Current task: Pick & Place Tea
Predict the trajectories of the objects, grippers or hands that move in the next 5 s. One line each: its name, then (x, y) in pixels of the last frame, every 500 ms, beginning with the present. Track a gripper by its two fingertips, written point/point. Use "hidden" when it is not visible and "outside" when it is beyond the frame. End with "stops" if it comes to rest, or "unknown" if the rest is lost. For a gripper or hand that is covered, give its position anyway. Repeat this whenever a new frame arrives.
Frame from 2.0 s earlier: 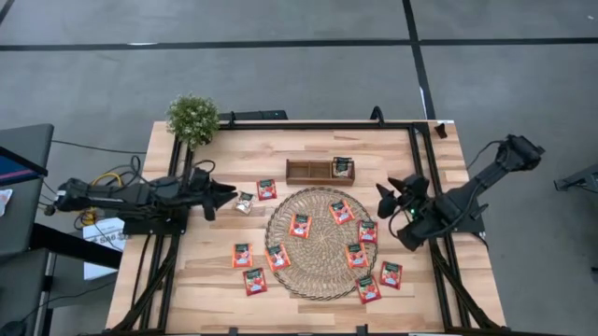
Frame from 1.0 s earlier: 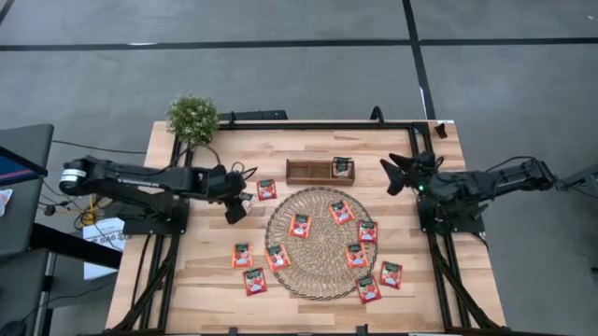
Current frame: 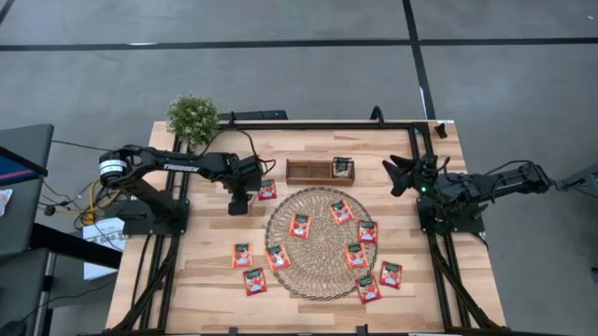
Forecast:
silver tea bag: (245, 203) (245, 203) (245, 201) (247, 194) (284, 186) (320, 180) (332, 177) stops
robot's left gripper: (249, 192)/(248, 200) (249, 190)/(247, 198) (247, 196)/(247, 199) (230, 193)/(230, 193) (287, 172)/(287, 172) (328, 169)/(328, 169) stops
robot's right gripper: (383, 161)/(390, 156) (383, 161)/(390, 156) (383, 161)/(390, 156) (384, 159)/(389, 156) (378, 157)/(382, 154) (349, 175)/(352, 167) (339, 174)/(345, 165) (333, 173)/(339, 164) (335, 169)/(336, 168) stops

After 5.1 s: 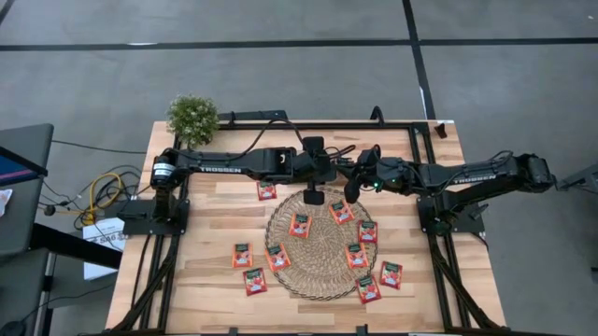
robot's left gripper: (331, 166)/(331, 169) (331, 167)/(331, 168) (330, 166)/(330, 166) (332, 172)/(332, 172) (334, 173)/(334, 173) (334, 173)/(334, 173) (334, 174)/(334, 174) (334, 174)/(334, 174) (331, 160)/(331, 170) (296, 157)/(298, 169) (272, 164)/(275, 174)
robot's right gripper: (336, 167)/(336, 167) (337, 166)/(337, 166) (339, 167)/(339, 167) (338, 172)/(343, 165) (336, 173)/(339, 166) (335, 178)/(337, 171) (336, 175)/(336, 175) (336, 173)/(336, 173) (338, 170)/(338, 170) (345, 156)/(345, 156) (341, 159)/(341, 159)

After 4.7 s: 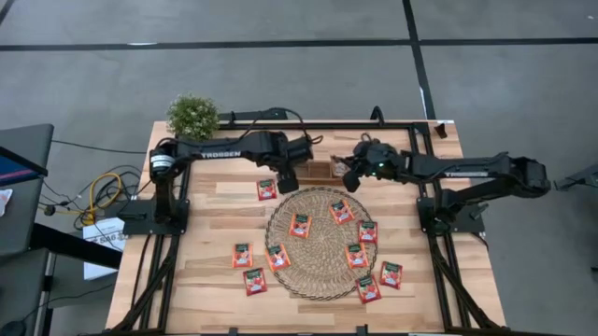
robot's left gripper: (286, 161)/(289, 171) (260, 165)/(265, 174) (244, 159)/(250, 167) stops

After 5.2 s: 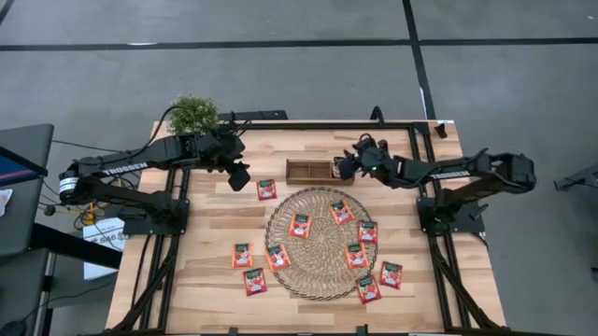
robot's right gripper: (343, 150)/(351, 146) (341, 157)/(343, 155) (344, 150)/(344, 150) (341, 154)/(341, 154) (343, 157)/(343, 157) (343, 154)/(343, 154) (344, 162)/(344, 162) (344, 164)/(344, 164) (346, 178)/(346, 178) stops

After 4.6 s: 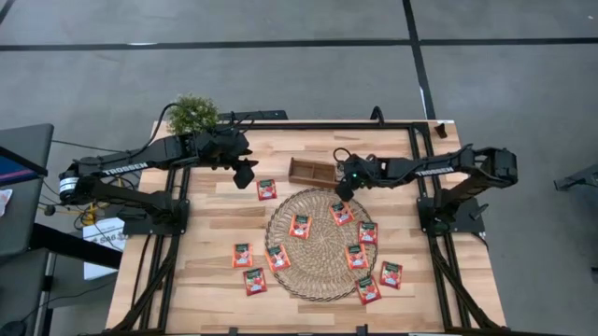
robot's right gripper: (345, 176)/(345, 176) (347, 177)/(347, 177) (346, 165)/(346, 165) (353, 165)/(353, 165) (347, 161)/(347, 161) (343, 172)/(343, 172) (342, 174)/(342, 174) (359, 182)/(359, 182) (352, 192)/(352, 192) (352, 195)/(352, 195) (354, 187)/(354, 187)

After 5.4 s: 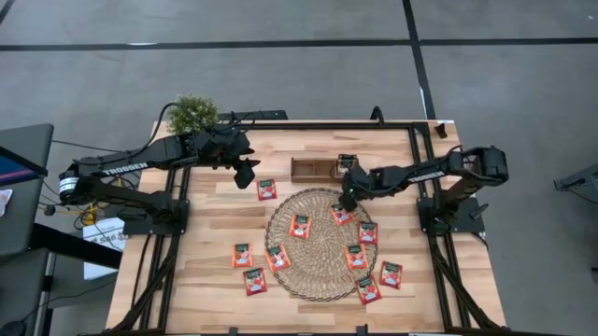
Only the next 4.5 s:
robot's right gripper: (353, 190)/(353, 190) (364, 222)/(364, 222) (377, 226)/(379, 222) (369, 225)/(375, 215) (368, 226)/(373, 217) (377, 220)/(383, 212) (374, 222)/(379, 214) (372, 227)/(377, 218) (372, 230)/(375, 224) (378, 224)/(378, 223)

